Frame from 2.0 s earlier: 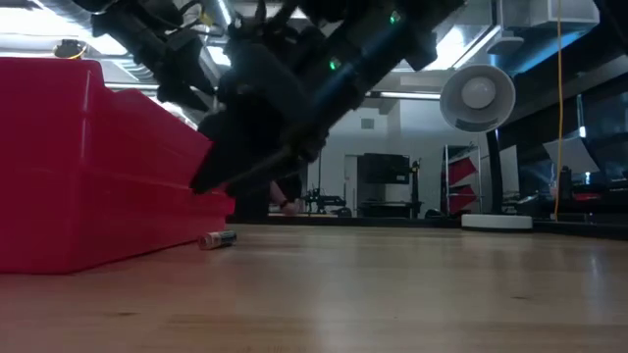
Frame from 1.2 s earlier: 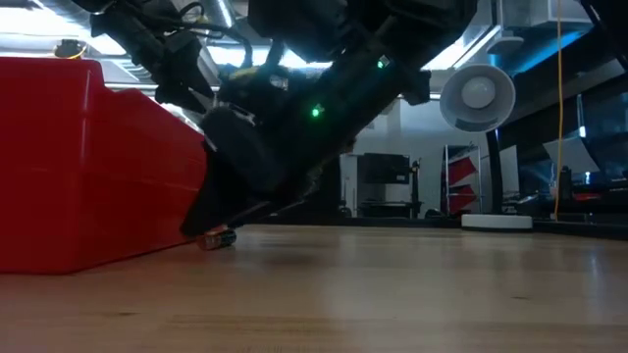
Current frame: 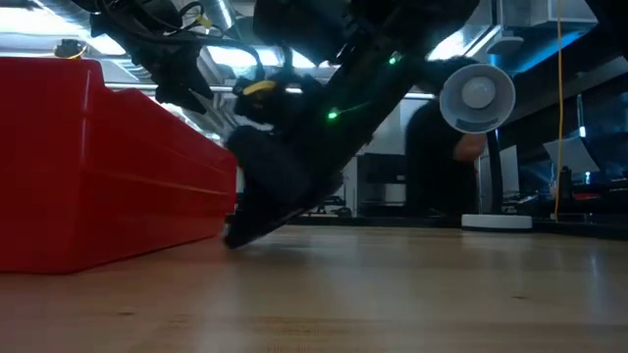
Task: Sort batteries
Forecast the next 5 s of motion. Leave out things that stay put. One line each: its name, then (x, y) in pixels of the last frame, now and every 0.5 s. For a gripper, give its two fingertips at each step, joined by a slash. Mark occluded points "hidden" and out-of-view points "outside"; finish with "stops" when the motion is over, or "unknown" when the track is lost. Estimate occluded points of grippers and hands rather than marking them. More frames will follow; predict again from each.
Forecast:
robot's left gripper: (205, 111)/(212, 98) (205, 111)/(212, 98) (187, 119)/(201, 108) (185, 126)/(200, 115) (187, 124)/(202, 114) (175, 131)/(193, 123) (154, 186)/(172, 186) (136, 192)/(132, 199) (129, 206)/(123, 213) (126, 210)/(120, 215) (118, 216)/(109, 221)
robot's right gripper: (219, 242)/(247, 235) (305, 189)/(315, 180) (210, 60)/(227, 75) (123, 50)/(144, 72) (122, 56)/(148, 85) (157, 30)/(179, 64) (257, 19)/(274, 44) (279, 20)/(291, 45) (294, 21)/(303, 48) (296, 15)/(304, 46) (298, 14)/(306, 46)

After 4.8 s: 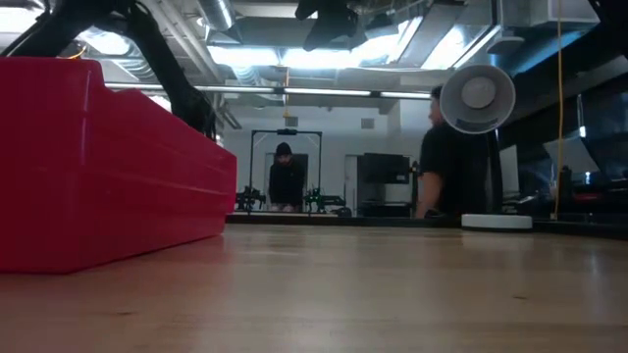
robot's left gripper: (121, 215)/(112, 219) (120, 218)/(111, 222) (122, 219)/(116, 222) (123, 219)/(118, 222) (123, 220)/(121, 222) (147, 179)/(150, 176) (152, 115)/(146, 98) (135, 108)/(118, 90) (132, 112)/(110, 92) (149, 121)/(147, 114) (154, 161)/(170, 162)

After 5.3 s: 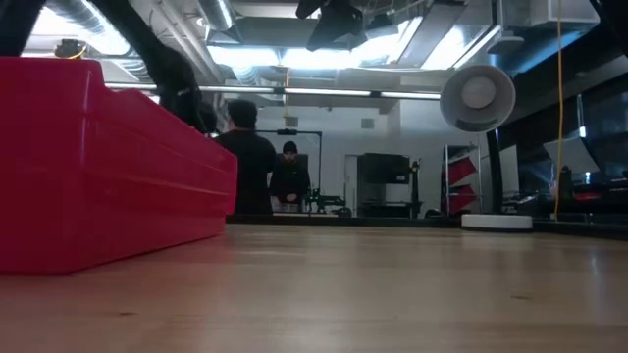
robot's left gripper: (152, 186)/(166, 191) (149, 201)/(159, 208) (148, 210)/(156, 217) (146, 217)/(152, 224) (149, 222)/(151, 223) (160, 200)/(161, 200) (157, 129)/(159, 127) (96, 110)/(99, 107) (56, 133)/(65, 125) (103, 129)/(118, 112) (121, 157)/(139, 143)
robot's right gripper: (299, 12)/(310, 45) (299, 9)/(310, 44) (306, 8)/(314, 45) (310, 6)/(316, 45) (308, 10)/(316, 46) (309, 10)/(315, 46) (296, 8)/(302, 40) (277, 4)/(285, 33) (271, 6)/(280, 34) (264, 10)/(275, 38) (270, 17)/(281, 45)

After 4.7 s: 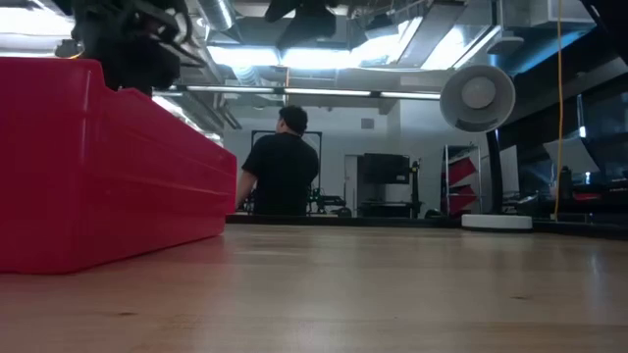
red plastic bin: (106, 167) (106, 167) (104, 168) (107, 177) (140, 187) (136, 188) (126, 188) stops
robot's left gripper: (130, 132)/(145, 113) (127, 169)/(146, 158) (127, 197)/(143, 193) (144, 196)/(146, 196) (156, 198)/(158, 198) (152, 199)/(155, 199) (151, 194)/(155, 193) (144, 195)/(165, 188) (155, 156)/(173, 148) (128, 86)/(124, 64) (48, 87)/(46, 86)
robot's right gripper: (265, 13)/(277, 42) (271, 18)/(282, 46) (279, 24)/(286, 49) (289, 30)/(290, 52) (303, 34)/(299, 59) (288, 31)/(289, 55) (283, 27)/(287, 54) (278, 23)/(283, 51) (278, 24)/(284, 51) (270, 17)/(278, 46) (264, 19)/(275, 46)

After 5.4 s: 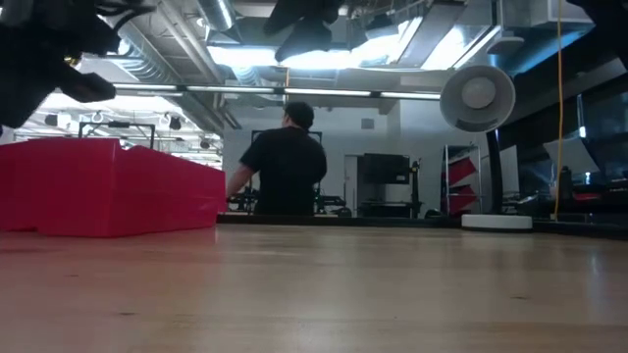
red plastic bin: (124, 188) (141, 189) (155, 191) (162, 191) (168, 192) stops
robot's left gripper: (12, 124)/(11, 124) (54, 155)/(54, 155) (113, 162)/(113, 162) (123, 155)/(123, 155) (145, 155)/(145, 155) (186, 84)/(186, 84) outside outside outside outside outside
robot's right gripper: (265, 26)/(276, 52) (266, 44)/(278, 69) (271, 46)/(282, 72) (271, 45)/(282, 71) (270, 44)/(282, 71) (261, 25)/(274, 60) outside outside outside outside outside

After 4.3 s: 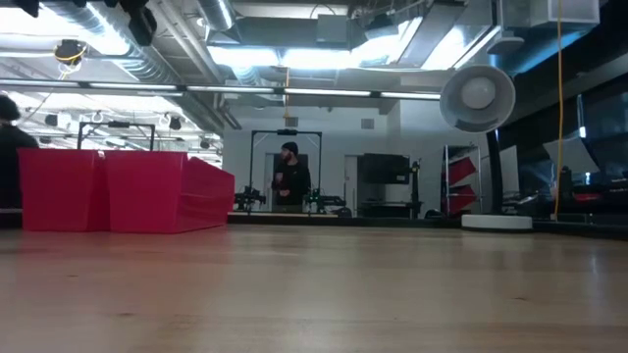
robot's left gripper: outside outside (176, 22)/(176, 22) (179, 42)/(179, 42) (176, 45)/(176, 45) (164, 50)/(164, 50) (160, 67)/(160, 67) (160, 93)/(160, 93) stops
robot's right gripper: outside outside (414, 8)/(414, 8) (425, 49)/(424, 49) (445, 71)/(445, 71) (465, 71)/(465, 72) (467, 101)/(467, 101) (485, 97)/(485, 97) (491, 105)/(491, 106) stops

